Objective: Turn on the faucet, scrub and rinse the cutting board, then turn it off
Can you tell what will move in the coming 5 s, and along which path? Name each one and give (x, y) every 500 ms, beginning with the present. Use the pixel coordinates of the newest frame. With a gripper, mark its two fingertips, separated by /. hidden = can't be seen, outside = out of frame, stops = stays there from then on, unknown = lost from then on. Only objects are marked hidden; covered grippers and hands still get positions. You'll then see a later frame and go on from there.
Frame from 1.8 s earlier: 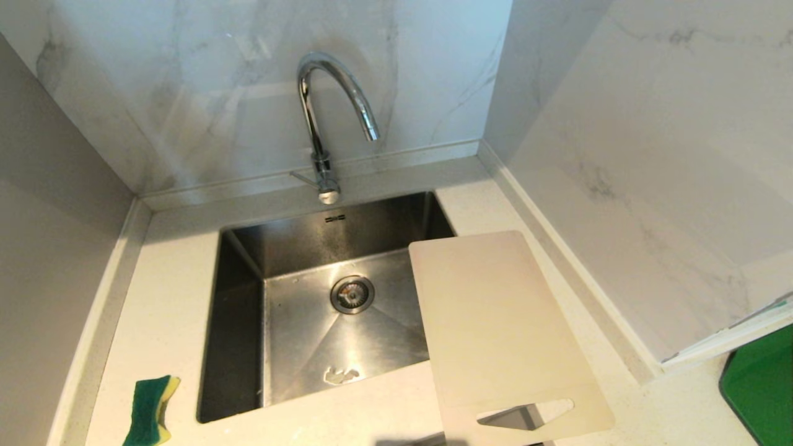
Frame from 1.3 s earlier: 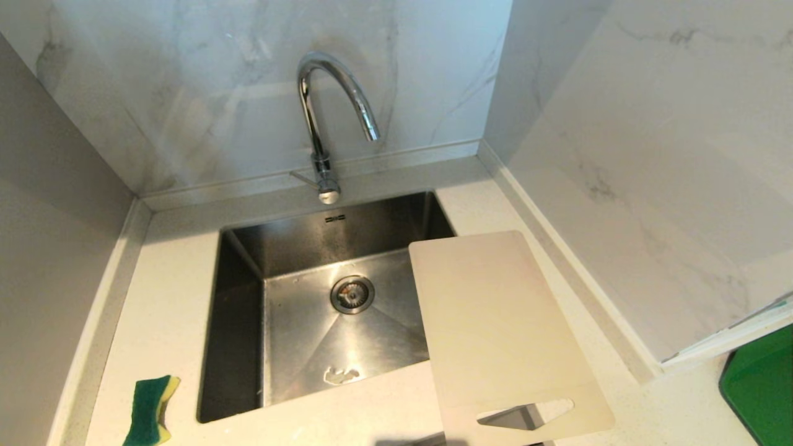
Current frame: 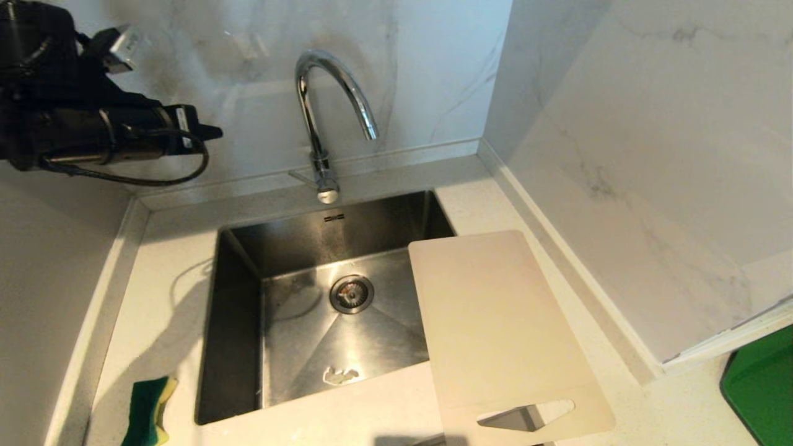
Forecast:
robot's left gripper: (215, 136)/(216, 136) (264, 146)/(265, 145) (269, 152)/(269, 152) (278, 157)/(279, 157) (273, 161)/(294, 154) (261, 166)/(302, 165) (249, 167)/(300, 167) (247, 178)/(301, 173) (255, 186)/(304, 163) stops

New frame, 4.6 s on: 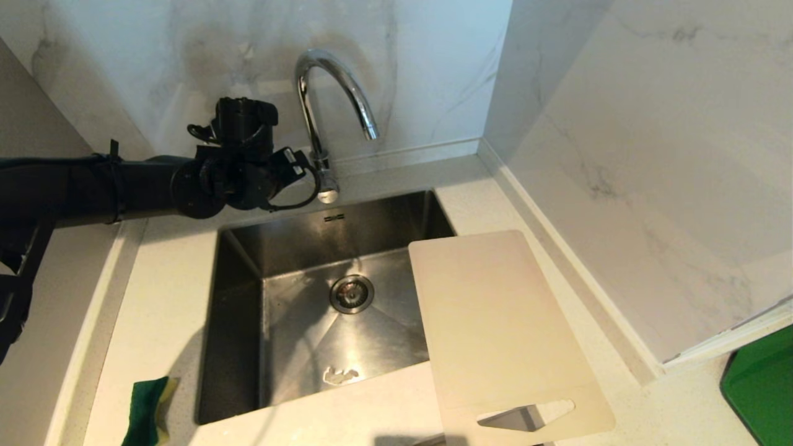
robot's left gripper: (254, 187)/(301, 160) (254, 180)/(303, 156) (262, 186)/(309, 162) (281, 194)/(326, 167) (251, 189)/(295, 160) (257, 196)/(299, 166) (265, 205)/(304, 177) (257, 213)/(296, 185) (253, 232)/(290, 200) (260, 232)/(297, 200) (257, 219)/(295, 185)

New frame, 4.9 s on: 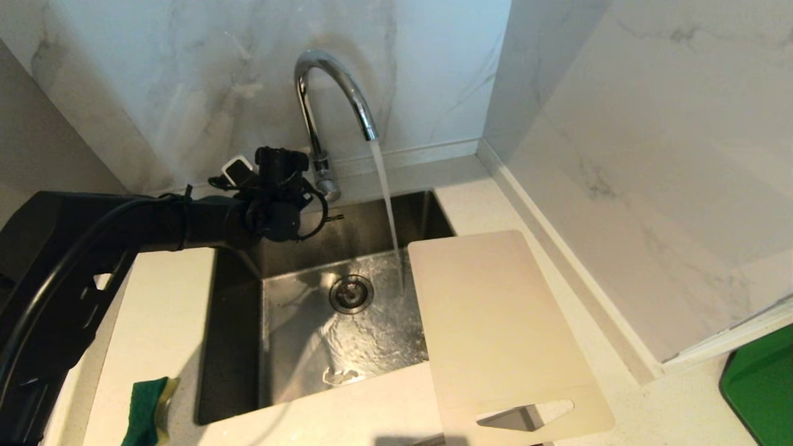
robot's left gripper: (259, 223)/(297, 190) (247, 184)/(284, 143) (199, 163)/(242, 120) (161, 124)/(197, 85) (158, 114)/(159, 113) (137, 147)/(138, 146) (89, 183)/(90, 182) (43, 291)/(45, 291) (49, 339)/(50, 339) (74, 361)/(76, 361) (101, 391)/(103, 391)

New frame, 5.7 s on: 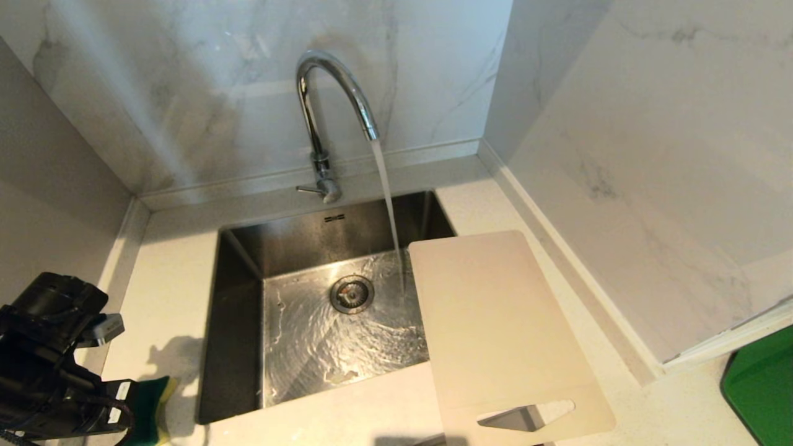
green and yellow sponge: (150, 411) (150, 411) (150, 411) (150, 411) (151, 411) (153, 410) (151, 405) (122, 379) (92, 356) (60, 339) (42, 338)
robot's left gripper: (122, 426)/(123, 426) (125, 422)/(151, 414) (121, 422)/(174, 397) (119, 423)/(181, 390) (116, 426)/(182, 390) (133, 421)/(170, 400) (158, 408)/(159, 407) (146, 385)/(148, 384) (95, 358)/(98, 357) (60, 333)/(62, 332) (42, 339)/(44, 338)

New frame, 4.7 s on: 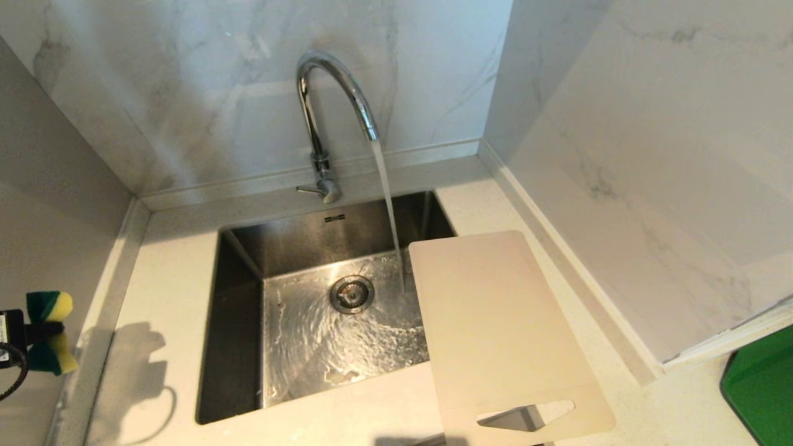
green and yellow sponge: (50, 333) (38, 340) (22, 357) (6, 377) (2, 413) (1, 434) hidden hidden hidden hidden hidden
robot's left gripper: (52, 335)/(54, 335) (39, 341)/(41, 341) (23, 361)/(25, 360) outside outside outside outside outside outside outside outside

